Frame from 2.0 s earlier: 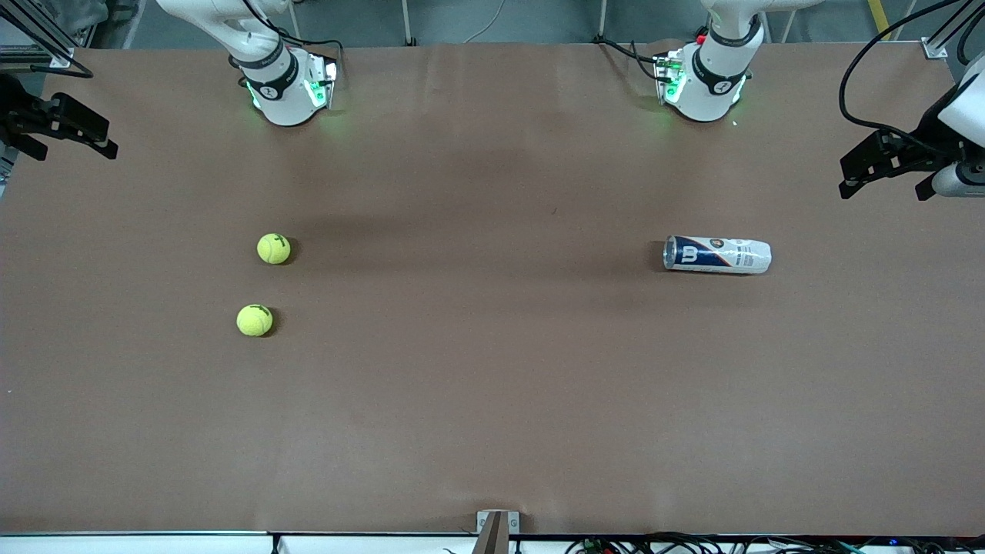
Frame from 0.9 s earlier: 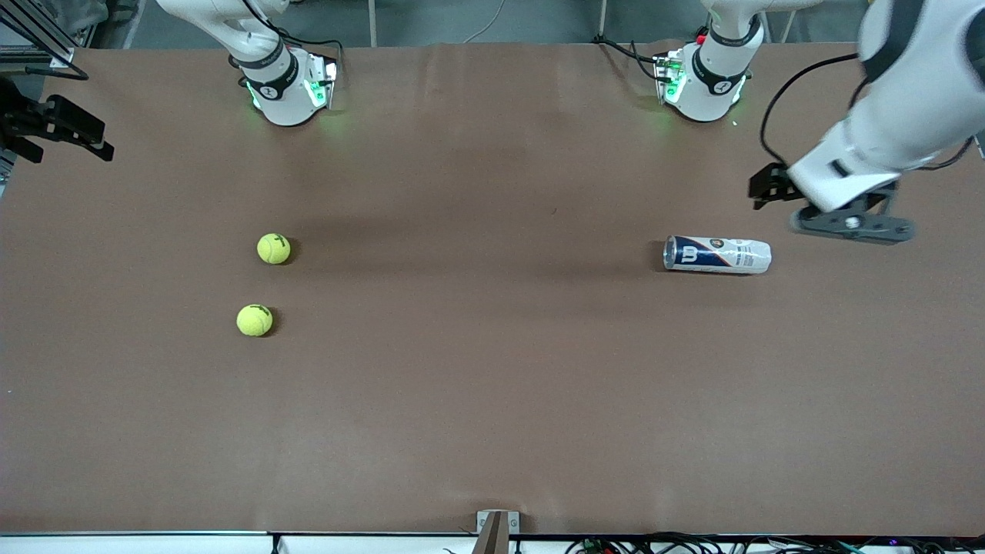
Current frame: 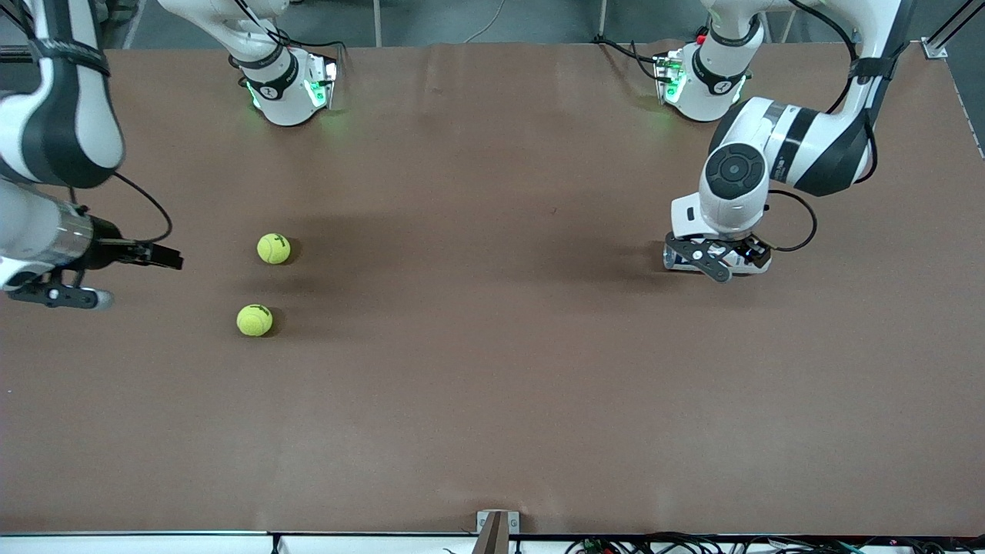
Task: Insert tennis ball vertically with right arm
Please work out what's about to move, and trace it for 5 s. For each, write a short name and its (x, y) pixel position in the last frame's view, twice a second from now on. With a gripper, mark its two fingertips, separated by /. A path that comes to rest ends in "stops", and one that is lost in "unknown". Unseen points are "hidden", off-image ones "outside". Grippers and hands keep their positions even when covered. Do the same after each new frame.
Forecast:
yellow tennis ball: (274, 248) (274, 248) (274, 248) (274, 248) (274, 248) (273, 248) (271, 249) (250, 252) (210, 254) (227, 251) (271, 250)
white and blue tennis ball can: (717, 255) (717, 255) (717, 256) (718, 258) (718, 260) (718, 262) (717, 263) (702, 269) (651, 297) (561, 327) (510, 317)
robot's left gripper: (710, 233)/(748, 259) (724, 232)/(749, 266) (732, 236)/(747, 271) (728, 234)/(739, 270) (727, 240)/(733, 275) (738, 250)/(744, 281) (738, 253)/(742, 279) (725, 262)/(728, 285) (670, 292)/(678, 317) (567, 325)/(577, 352) (483, 314)/(499, 339)
robot's right gripper: (132, 258)/(180, 264) (202, 262)/(242, 269) (240, 253)/(276, 259) (248, 249)/(283, 255) (255, 244)/(290, 250) (259, 244)/(290, 250) (262, 245)/(287, 249) (239, 249)/(265, 254) (198, 248)/(226, 256) (220, 240)/(243, 256) (272, 233)/(291, 256)

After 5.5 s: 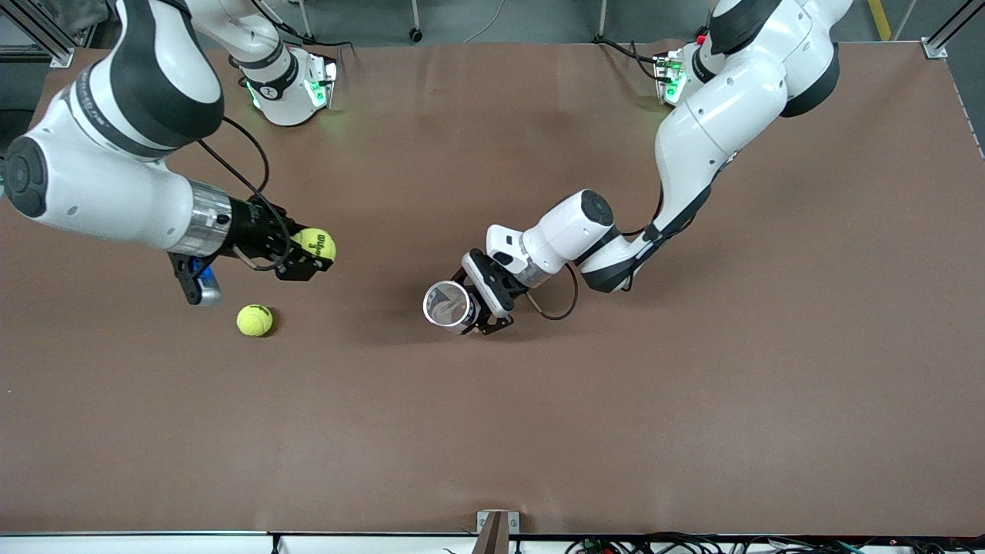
yellow tennis ball: (314, 249) (357, 267) (397, 282) (417, 286) (431, 280) (439, 272) (439, 275) (448, 295) (451, 303) stops
robot's right gripper: (311, 235)/(328, 263) (357, 253)/(371, 284) (399, 268)/(411, 300) (412, 278)/(423, 309) (428, 267)/(441, 297) (433, 259)/(447, 288) (433, 260)/(448, 291) (428, 259)/(446, 300) (347, 282)/(375, 316) (262, 298)/(300, 317) (253, 303)/(292, 313)

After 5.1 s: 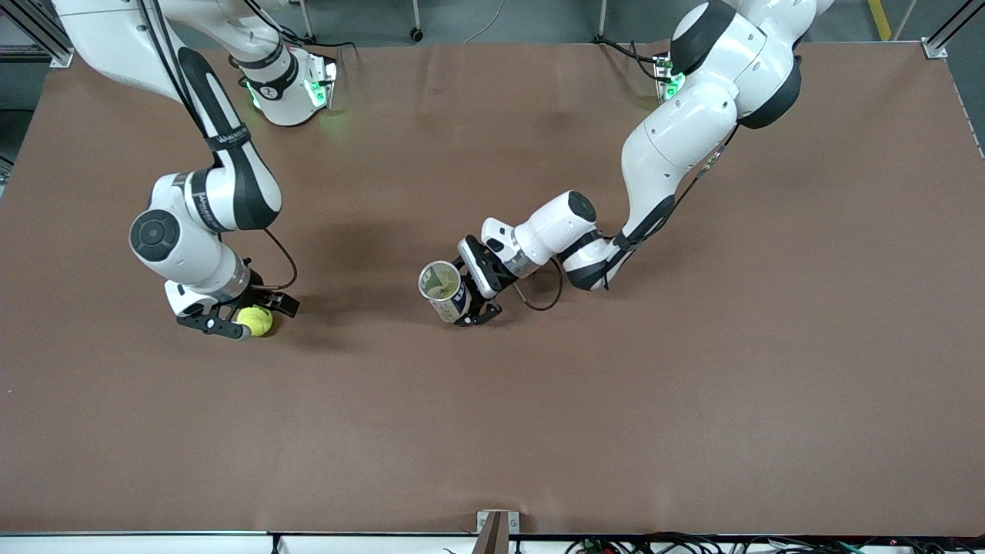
yellow tennis ball: (254, 320) (256, 320) (257, 320) (258, 322) (258, 327) (257, 332) (292, 318) (340, 297) (382, 282) (410, 283) (430, 282)
robot's right gripper: (252, 304)/(291, 313) (208, 315)/(250, 320) (220, 319)/(259, 324) (239, 316)/(276, 322) (249, 319)/(274, 323) (245, 326)/(270, 330) (291, 300)/(315, 310) (345, 272)/(362, 293) (387, 262)/(396, 290) (419, 266)/(424, 297) (442, 262)/(447, 292)

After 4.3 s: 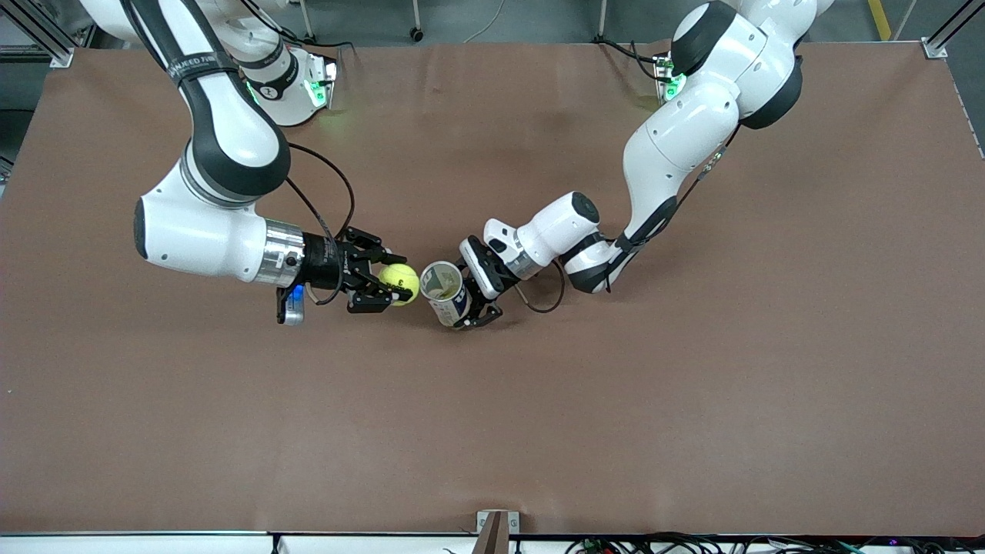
yellow tennis ball: (399, 283) (428, 283) (434, 280) (440, 276) (444, 280) (447, 286) stops
robot's left gripper: (440, 297)/(454, 325) (440, 297)/(454, 325) (440, 297)/(454, 325) (440, 297)/(454, 325) (440, 296)/(454, 325) (440, 292)/(458, 327) (445, 290)/(464, 325) (479, 288)/(499, 322) (511, 307)/(538, 340) (559, 352)/(596, 381) (621, 388)/(665, 410)
robot's right gripper: (406, 264)/(412, 294) (435, 266)/(440, 296) (445, 259)/(451, 289) (448, 256)/(454, 285) (443, 248)/(452, 292) (383, 271)/(404, 305) (279, 294)/(317, 309) (181, 296)/(226, 298) (125, 247)/(178, 249) (91, 227)/(148, 232) (91, 224)/(149, 228)

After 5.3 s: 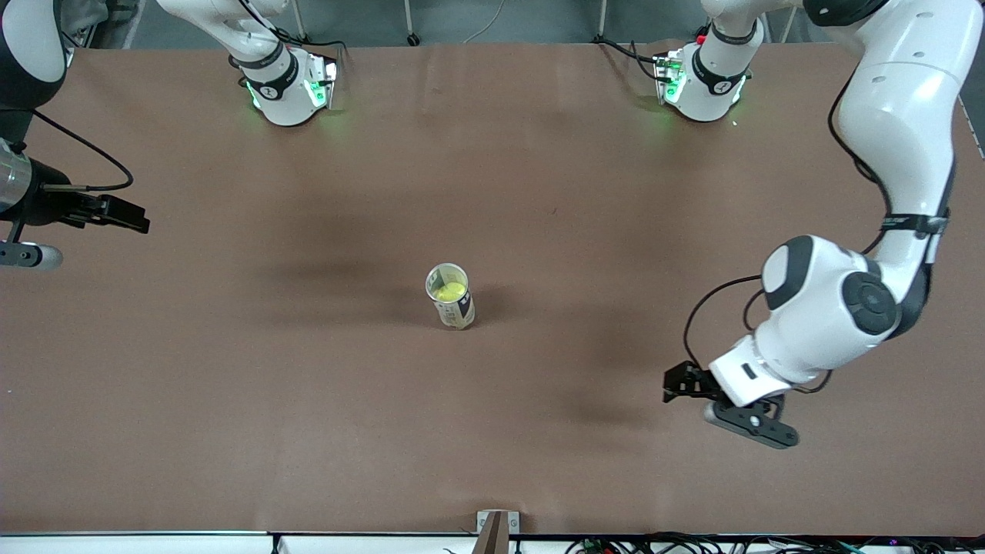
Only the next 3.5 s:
robot's left gripper: (667, 400)/(714, 418) (765, 374)/(823, 387) (873, 289)/(936, 288) (897, 224)/(966, 222) (880, 191)/(949, 191) (860, 185)/(927, 185) (828, 174)/(894, 178) (829, 172)/(896, 176)
robot's right gripper: (87, 223)/(146, 227) (78, 222)/(138, 227) (65, 217)/(127, 222) (76, 205)/(137, 209) (72, 196)/(134, 200) (52, 165)/(116, 169) (41, 156)/(108, 156) (47, 152)/(112, 149)

